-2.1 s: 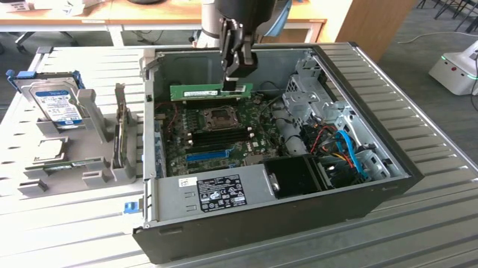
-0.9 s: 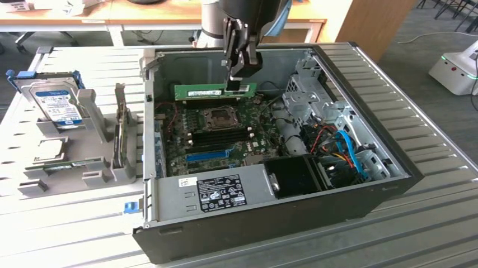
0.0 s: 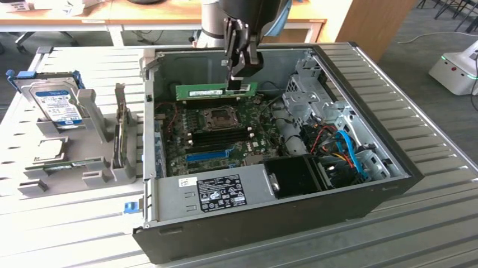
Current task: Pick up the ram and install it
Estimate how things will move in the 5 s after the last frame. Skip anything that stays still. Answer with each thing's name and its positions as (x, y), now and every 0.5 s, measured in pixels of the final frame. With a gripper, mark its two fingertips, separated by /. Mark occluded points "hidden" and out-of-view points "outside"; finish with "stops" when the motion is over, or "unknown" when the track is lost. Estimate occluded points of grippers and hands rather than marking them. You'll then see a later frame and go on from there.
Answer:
green RAM stick: (217, 92) (217, 91) (217, 91) (217, 91) (217, 89) (217, 87) (216, 86) (215, 82) (214, 80) (213, 78) (213, 75)
black robot gripper: (235, 90)/(234, 86) (235, 90)/(234, 86) (235, 90)/(235, 86) (235, 90)/(235, 86) (235, 88)/(234, 85) (234, 86)/(233, 83) (233, 84)/(233, 80) (232, 81)/(232, 77) (231, 78)/(230, 75) (230, 76)/(229, 72) (229, 74)/(229, 70)

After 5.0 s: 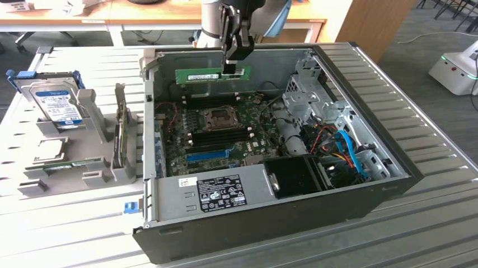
green RAM stick: (213, 75) (213, 77) (213, 78) (213, 81) (213, 84) (213, 87) (214, 87) (216, 87) (219, 87) stops
black robot gripper: (229, 74)/(229, 70) (229, 75)/(229, 71) (229, 76)/(229, 73) (229, 79)/(228, 76) (229, 82)/(228, 79) (229, 86)/(228, 82) (230, 86)/(229, 82) (231, 86)/(231, 82) (234, 86)/(234, 82) stops

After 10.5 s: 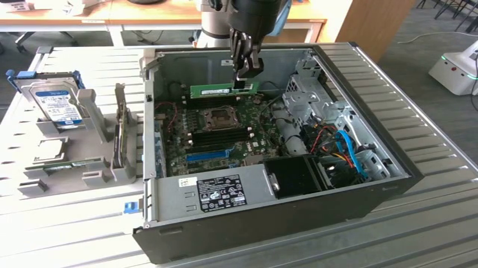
green RAM stick: (224, 90) (224, 90) (224, 91) (224, 92) (224, 94) (224, 95) (223, 97) (223, 99) (223, 102) stops
black robot gripper: (239, 89)/(238, 85) (239, 89)/(238, 85) (239, 89)/(238, 86) (239, 91)/(238, 87) (239, 92)/(238, 89) (238, 94)/(238, 90) (238, 96)/(237, 92) (238, 98)/(237, 94) (237, 101)/(237, 97) stops

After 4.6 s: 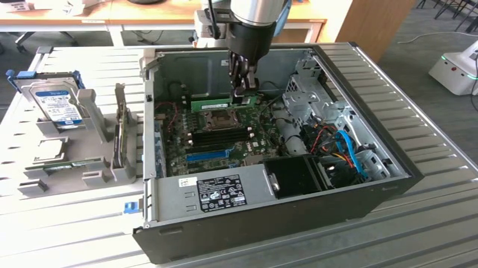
green RAM stick: (223, 104) (223, 104) (224, 105) (224, 106) (224, 107) (224, 108) (224, 110) (224, 111) (224, 113) stops
black robot gripper: (237, 103)/(236, 100) (237, 103)/(236, 100) (237, 104)/(236, 100) (238, 105)/(237, 101) (238, 106)/(237, 102) (238, 107)/(237, 103) (238, 108)/(237, 105) (238, 109)/(237, 106) (238, 111)/(237, 108) stops

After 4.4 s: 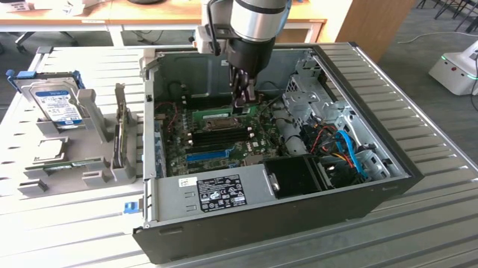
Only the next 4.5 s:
green RAM stick: (224, 115) (224, 116) (224, 118) (224, 119) (224, 121) (224, 123) (224, 124) stops
black robot gripper: (238, 113)/(237, 109) (237, 115)/(237, 111) (237, 117)/(236, 113) (237, 118)/(236, 115) (237, 120)/(236, 116) (237, 122)/(236, 118) (237, 124)/(236, 120) stops

